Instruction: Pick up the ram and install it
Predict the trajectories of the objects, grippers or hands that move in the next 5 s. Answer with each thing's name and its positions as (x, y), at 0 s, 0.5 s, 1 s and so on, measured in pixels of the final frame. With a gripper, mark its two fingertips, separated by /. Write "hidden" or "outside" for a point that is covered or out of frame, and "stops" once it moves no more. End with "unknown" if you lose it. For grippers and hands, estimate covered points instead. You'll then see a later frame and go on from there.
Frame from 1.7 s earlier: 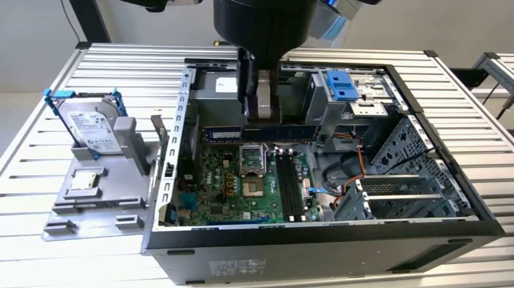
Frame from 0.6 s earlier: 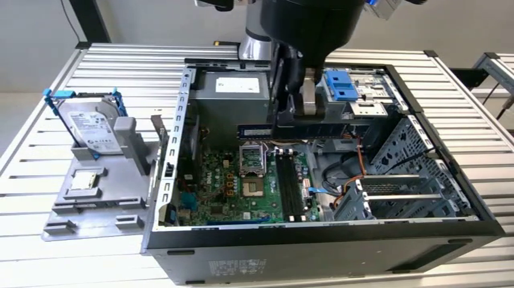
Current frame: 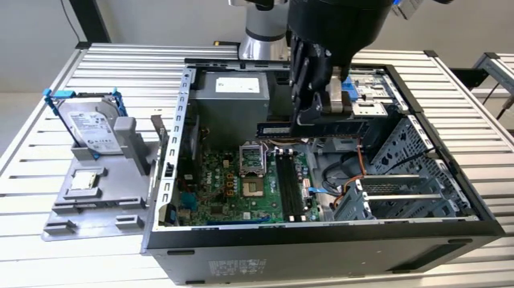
blue RAM stick: (312, 130) (323, 128) (328, 128) (328, 128) (325, 122) (323, 115) (321, 109) (319, 104) (318, 101) (317, 99) (316, 98)
black two-finger gripper: (312, 135)/(311, 131) (322, 134)/(322, 130) (327, 134)/(326, 130) (327, 134)/(326, 130) (324, 127)/(324, 124) (322, 121)/(321, 118) (319, 115)/(318, 112) (317, 110)/(316, 107) (316, 108)/(315, 105) (315, 106)/(315, 103) (315, 104)/(314, 101)

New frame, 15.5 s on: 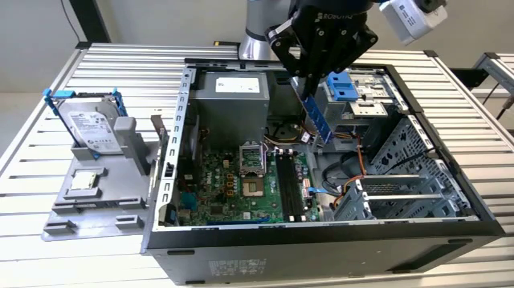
blue RAM stick: (312, 108) (310, 108) (309, 108) (307, 109) (307, 109) (308, 109) (312, 110) (316, 111) (320, 112) (326, 112) (332, 112)
black two-finger gripper: (304, 99)/(308, 98) (304, 99)/(308, 98) (304, 98)/(308, 98) (304, 98)/(308, 98) (304, 98)/(308, 98) (304, 99)/(309, 98) (308, 100)/(313, 99) (312, 100)/(317, 100) (316, 101)/(320, 101) (321, 102)/(326, 101) (327, 102)/(332, 101)

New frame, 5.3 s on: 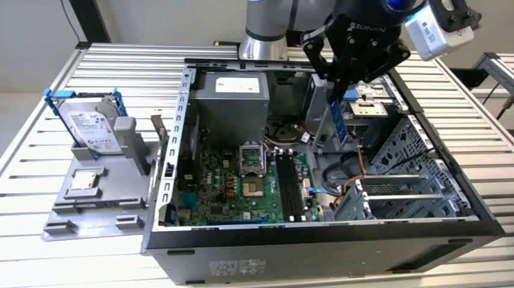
blue RAM stick: (336, 112) (335, 114) (335, 115) (335, 117) (334, 119) (333, 122) (332, 124) (331, 127) (329, 130) (327, 134) (325, 138)
black two-finger gripper: (331, 102)/(336, 101) (331, 103)/(335, 103) (330, 105)/(335, 105) (330, 107)/(335, 106) (329, 110)/(334, 109) (328, 112)/(333, 111) (327, 114)/(332, 113) (326, 117)/(331, 116) (324, 120)/(329, 119) (323, 124)/(328, 123) (321, 127)/(326, 127)

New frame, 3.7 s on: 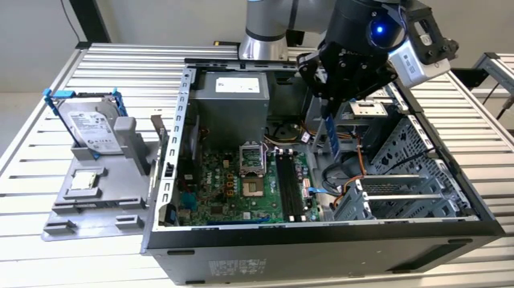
blue RAM stick: (330, 128) (328, 132) (326, 136) (325, 139) (323, 143) (320, 147) (317, 151) (314, 155) (312, 158) (311, 162) (310, 165)
black two-finger gripper: (325, 118)/(330, 117) (324, 121)/(328, 121) (322, 125)/(327, 124) (320, 129)/(325, 128) (319, 133)/(324, 132) (316, 137)/(321, 136) (313, 141)/(317, 140) (310, 145)/(315, 144) (308, 148)/(313, 147) (307, 151)/(312, 150) (305, 155)/(310, 154)

